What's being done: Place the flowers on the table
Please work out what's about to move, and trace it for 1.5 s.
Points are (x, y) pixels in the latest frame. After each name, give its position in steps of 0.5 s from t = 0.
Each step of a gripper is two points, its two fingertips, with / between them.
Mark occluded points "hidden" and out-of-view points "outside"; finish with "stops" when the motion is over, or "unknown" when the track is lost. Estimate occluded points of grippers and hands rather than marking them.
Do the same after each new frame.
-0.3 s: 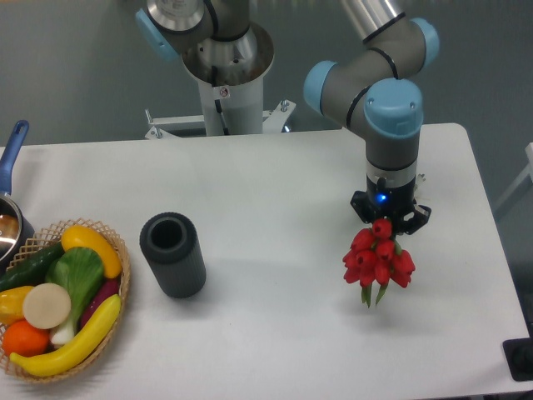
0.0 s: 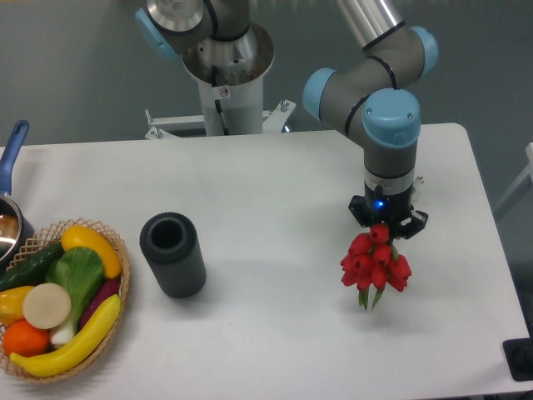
red tulip bouquet: (379, 253) (375, 261) (373, 280) (371, 298)
black robot gripper: (381, 237)/(393, 241) (378, 244)/(390, 248) (369, 241)/(399, 251) (359, 238)/(409, 254)

